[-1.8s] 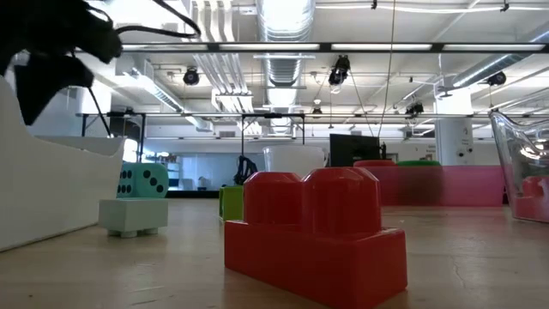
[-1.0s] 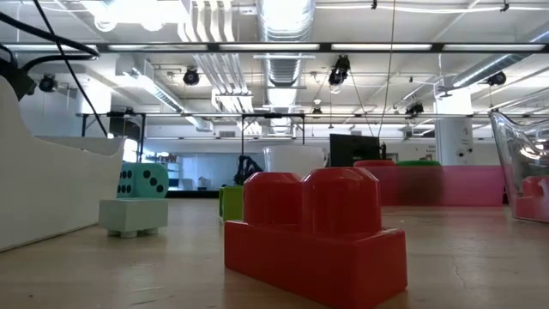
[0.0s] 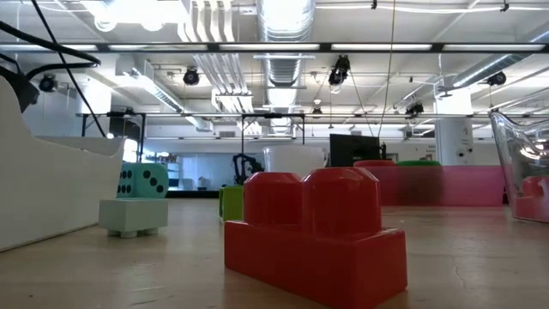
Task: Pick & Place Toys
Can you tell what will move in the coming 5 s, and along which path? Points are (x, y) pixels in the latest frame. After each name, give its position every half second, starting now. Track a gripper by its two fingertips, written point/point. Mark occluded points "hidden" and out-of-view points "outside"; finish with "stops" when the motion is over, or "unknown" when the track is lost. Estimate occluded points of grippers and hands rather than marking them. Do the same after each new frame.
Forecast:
robot's right gripper: outside outside outside outside outside outside (396, 43)/(398, 67) outside outside outside outside

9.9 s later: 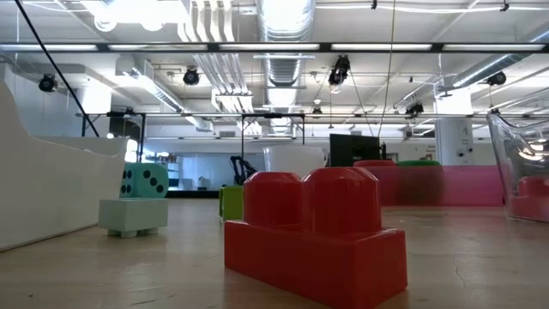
robot's left gripper: outside outside (162, 7)/outside (128, 5)/outside (124, 15)/outside (120, 18)/outside stops
robot's right gripper: outside outside outside (317, 24)/(323, 59) (293, 104)/(298, 133) (270, 135)/(278, 159) (269, 144)/(282, 172) (273, 160)/(276, 174) (297, 200)/(294, 200) (290, 210)/(288, 209) (295, 229)/(292, 220)

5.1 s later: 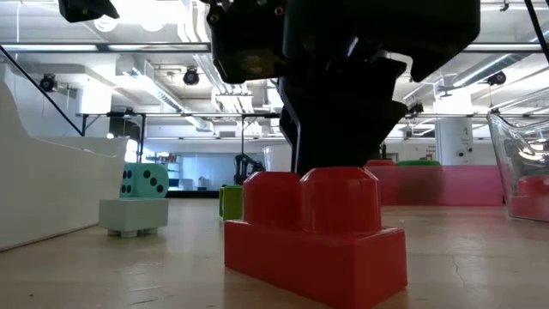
yellow building block: hidden hidden hidden (407, 52) (468, 3) hidden hidden hidden hidden hidden hidden
clear plastic bin: (532, 169) (532, 169) (532, 169) (532, 169) (532, 169) (532, 169) (532, 169) (542, 170) stops
robot's left gripper: (119, 19)/outside (118, 19)/outside (118, 19)/outside (119, 19)/outside (127, 21)/outside (131, 26)/outside (133, 27)/(137, 0) stops
robot's right gripper: (297, 232)/(294, 223) (308, 242)/(303, 232) (313, 232)/(313, 228) (383, 119)/(376, 128) outside/(480, 18) outside outside outside outside outside outside

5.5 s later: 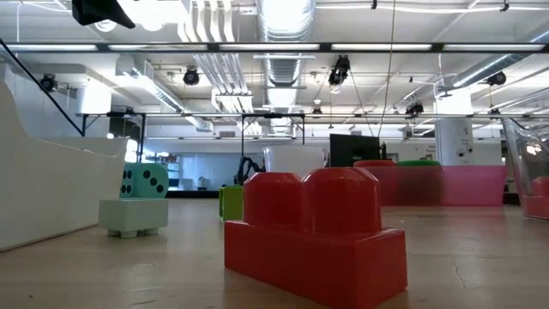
teal die with black dots: (142, 183) (142, 183) (142, 183) (142, 183) (142, 183) (142, 183) (142, 183) (142, 183) (142, 183) (146, 176) (162, 142)
robot's left gripper: (134, 28)/(138, 2) (142, 47)/(152, 28) (148, 99)/(164, 95) (141, 126)/(158, 126) (133, 144)/(152, 149) (132, 146)/(149, 153) (136, 150)/(155, 152) (133, 163)/(153, 165) (130, 178)/(149, 181) (131, 178)/(148, 180) (150, 146)/(170, 133)
robot's right gripper: outside outside outside outside outside outside outside outside outside outside outside/(453, 5)

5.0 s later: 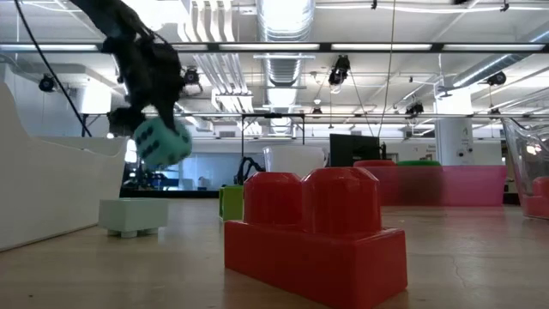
teal die with black dots: (162, 142) (220, 21) hidden hidden hidden hidden hidden hidden hidden hidden hidden
robot's left gripper: (150, 146)/(170, 133) (214, 42)/(219, 3) outside outside outside outside outside outside outside outside outside
robot's right gripper: outside/(453, 5) outside outside outside outside outside outside outside outside outside outside

